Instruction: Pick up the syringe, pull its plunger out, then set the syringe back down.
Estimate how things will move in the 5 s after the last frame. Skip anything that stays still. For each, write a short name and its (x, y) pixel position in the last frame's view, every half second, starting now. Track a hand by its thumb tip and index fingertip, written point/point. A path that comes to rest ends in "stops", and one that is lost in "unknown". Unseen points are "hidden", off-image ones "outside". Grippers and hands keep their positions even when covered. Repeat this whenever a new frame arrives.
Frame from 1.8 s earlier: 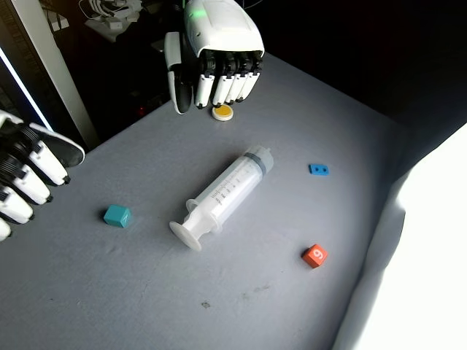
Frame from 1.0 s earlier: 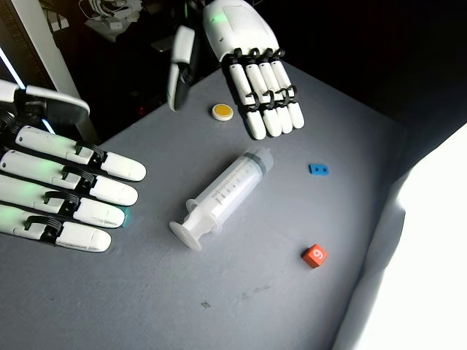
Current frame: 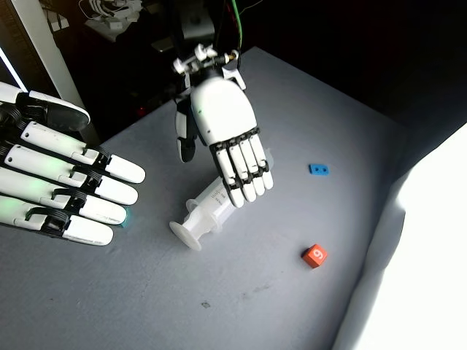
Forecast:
large clear plastic syringe: (225, 194) (225, 194) (225, 194) (219, 191) (210, 188) (202, 184) (205, 175) (209, 168) (212, 164) stops
left robot hand: (88, 120)/(142, 176) (87, 114)/(142, 175) (88, 112)/(143, 174) (88, 111)/(144, 173) (88, 110)/(143, 172) (89, 112)/(143, 168) (94, 84)/(145, 107) (101, 154)/(155, 167) (130, 174)/(188, 186) (164, 173)/(223, 182) (175, 193)/(233, 198)
right robot hand: (186, 160)/(239, 205) (195, 176)/(247, 221) (199, 183)/(251, 221) (195, 184)/(243, 216) (188, 184)/(232, 209) (181, 182)/(223, 204) (185, 172)/(229, 195) (188, 163)/(235, 189) (190, 160)/(239, 185) stops

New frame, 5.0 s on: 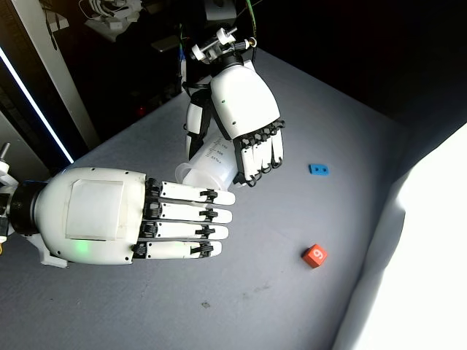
large clear plastic syringe: (215, 162) (214, 163) (198, 168) (188, 174) (186, 178) (203, 178) (214, 178) (215, 177) (217, 177) (213, 177) (201, 181)
left robot hand: (175, 193)/(233, 198) (174, 192)/(214, 195) (151, 192)/(185, 204) (127, 197)/(156, 214) (101, 207)/(131, 215) (86, 219)/(117, 225) (104, 220)/(148, 234) (142, 215)/(204, 236) (170, 221)/(235, 243) (167, 226)/(216, 240) (144, 226)/(190, 250)
right robot hand: (192, 159)/(241, 182) (193, 160)/(242, 183) (179, 160)/(226, 189) (169, 158)/(217, 191) (171, 157)/(219, 190) (190, 159)/(239, 185) (200, 160)/(250, 181) (201, 160)/(250, 181) (202, 160)/(252, 180) (199, 159)/(249, 181) (189, 160)/(239, 184)

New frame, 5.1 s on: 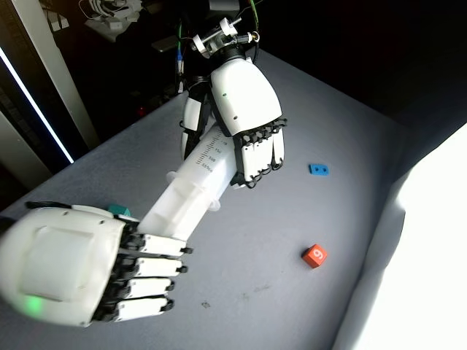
large clear plastic syringe: (198, 182) (180, 191) (168, 197) (166, 198) (174, 198) (206, 195) (225, 183) (229, 175) (213, 175) (205, 177) (196, 179)
left robot hand: (139, 226)/(185, 252) (105, 237)/(147, 267) (81, 246)/(120, 278) (73, 252)/(109, 282) (75, 249)/(118, 284) (83, 236)/(149, 291) (68, 222)/(128, 290) (55, 213)/(114, 280) (50, 211)/(112, 264) (51, 210)/(113, 261) (53, 208)/(114, 259)
right robot hand: (187, 160)/(237, 184) (178, 158)/(228, 188) (174, 156)/(224, 189) (178, 154)/(227, 187) (184, 153)/(233, 185) (206, 152)/(255, 176) (220, 145)/(269, 164) (224, 140)/(270, 158) (213, 142)/(255, 162) (204, 147)/(244, 166) (195, 153)/(233, 169)

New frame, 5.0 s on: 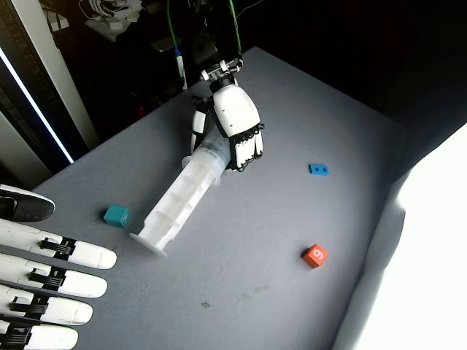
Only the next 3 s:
left robot hand: (53, 208)/(114, 259) (53, 209)/(115, 258) (53, 211)/(115, 257) (53, 212)/(116, 256) (54, 206)/(99, 252) (60, 187)/(34, 234) (57, 209)/(36, 238)
right robot hand: (195, 153)/(233, 169) (193, 155)/(241, 173) (191, 157)/(248, 178) (188, 157)/(254, 182) (178, 145)/(243, 173) (161, 123)/(184, 124) (162, 117)/(182, 117)

